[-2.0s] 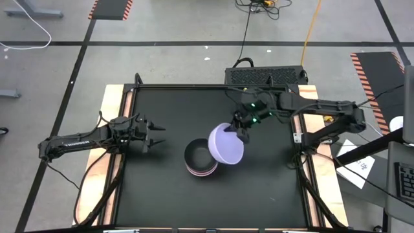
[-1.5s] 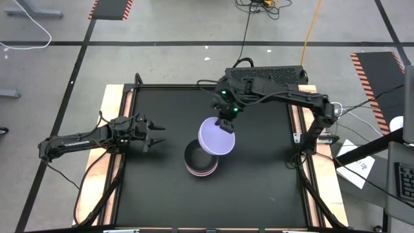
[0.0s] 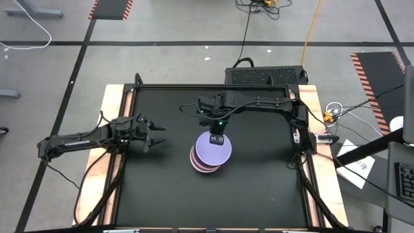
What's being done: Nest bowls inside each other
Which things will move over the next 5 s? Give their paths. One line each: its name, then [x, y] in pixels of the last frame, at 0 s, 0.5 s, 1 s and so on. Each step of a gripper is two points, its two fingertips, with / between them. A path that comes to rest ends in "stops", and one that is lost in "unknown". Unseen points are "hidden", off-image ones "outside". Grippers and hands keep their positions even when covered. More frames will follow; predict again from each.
lavender bowl: [213, 149] [207, 152] [208, 157] [209, 161] [208, 161] [207, 162] [210, 163] [213, 166] [215, 170] [216, 169] [214, 157]
pink bowl: [207, 155] [204, 157] [205, 163] [206, 166] [205, 165] [204, 166] [208, 168] [211, 171] [213, 174] [215, 173] [213, 162]
pale pink bowl: [206, 157] [203, 159] [204, 166] [204, 168] [204, 168] [204, 168] [207, 170] [210, 173] [213, 177] [214, 175] [212, 164]
right gripper: [212, 136]/[214, 131] [206, 138]/[208, 134] [208, 144]/[210, 140] [209, 148]/[211, 144] [208, 148]/[210, 144] [208, 148]/[210, 144] [211, 150]/[213, 146] [213, 154]/[215, 149] [215, 158]/[217, 154] [216, 156]/[218, 152] [214, 146]/[216, 141]

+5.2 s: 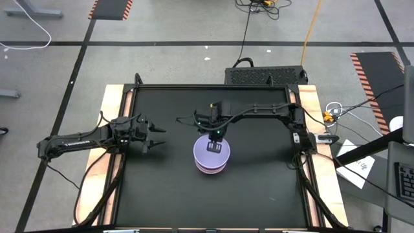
lavender bowl: [212, 151] [213, 150] [215, 159] [215, 161] [221, 158] [224, 158] stops
pink bowl: [211, 156] [212, 154] [214, 163] [212, 165] [217, 162] [221, 161] [223, 163] stops
pale pink bowl: [210, 159] [212, 156] [214, 165] [212, 167] [216, 164] [220, 164] [223, 166] stops
right gripper: [212, 140]/[213, 135] [213, 138]/[215, 133] [215, 146]/[217, 142] [216, 149]/[218, 144] [222, 146]/[225, 142] [225, 146]/[227, 141] stops

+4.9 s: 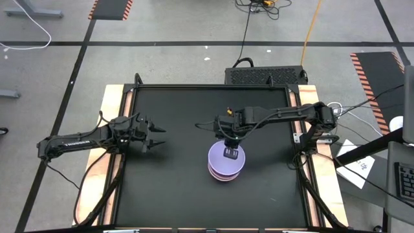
left gripper: [166, 131]/[166, 141] [166, 131]/[166, 142] [166, 131]/[166, 142] [166, 132]/[166, 142] [166, 132]/[166, 142] [166, 133]/[166, 142] [166, 133]/[166, 142] [166, 133]/[166, 142] [167, 128]/[166, 138] [175, 131]/[172, 142] [185, 136]/[182, 147]

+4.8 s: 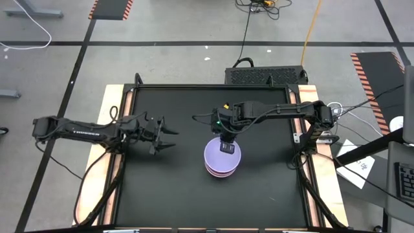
left gripper: [179, 133]/[176, 144] [193, 139]/[190, 151] [205, 147]/[200, 158] [209, 151]/[203, 162] [210, 153]/[204, 163] [210, 151]/[204, 162] [210, 151]/[205, 162] [210, 151]/[205, 162] [210, 148]/[206, 159] [196, 143]/[192, 155] [186, 142]/[181, 154]
right gripper: [223, 141]/[225, 137] [223, 141]/[225, 137] [223, 141]/[225, 137] [222, 140]/[225, 136] [220, 140]/[222, 134] [219, 140]/[222, 133] [225, 142]/[227, 135] [231, 145]/[233, 138] [234, 152]/[235, 146] [234, 155]/[234, 149] [228, 159]/[228, 152]

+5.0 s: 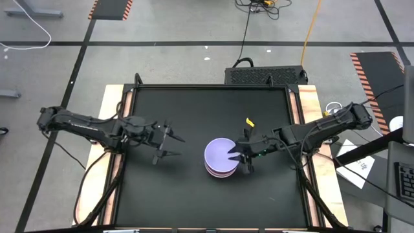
left gripper: [186, 142]/[181, 154] [181, 141]/[177, 153] [181, 143]/[177, 156] [180, 145]/[177, 158] [179, 143]/[175, 156] [170, 138]/[167, 151] [165, 137]/[163, 150] [164, 140]/[161, 151] stops
right gripper: [228, 159]/[228, 152] [226, 164]/[225, 158] [226, 166]/[226, 160] [226, 166]/[226, 160] [228, 163]/[227, 156] [239, 156]/[238, 149] [249, 153]/[249, 147] [257, 151]/[256, 145] [259, 148]/[259, 143] [260, 145]/[260, 140] [261, 142]/[261, 138]

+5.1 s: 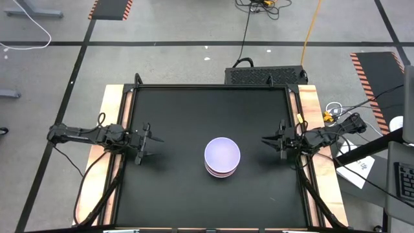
left gripper: [164, 142]/[158, 153] [165, 139]/[159, 151] [166, 137]/[159, 150] [168, 135]/[162, 147] [170, 133]/[165, 144] [169, 129]/[166, 141] [169, 135]/[164, 147] [166, 137]/[160, 150] [161, 139]/[154, 151] [160, 144]/[152, 157] [161, 144]/[153, 157]
right gripper: [261, 141]/[261, 137] [260, 139]/[260, 135] [259, 137]/[259, 133] [257, 137]/[258, 133] [257, 134]/[257, 131] [257, 135]/[257, 131] [258, 139]/[257, 135] [258, 142]/[258, 139] [260, 146]/[259, 143] [262, 151]/[262, 148] [263, 155]/[265, 152]

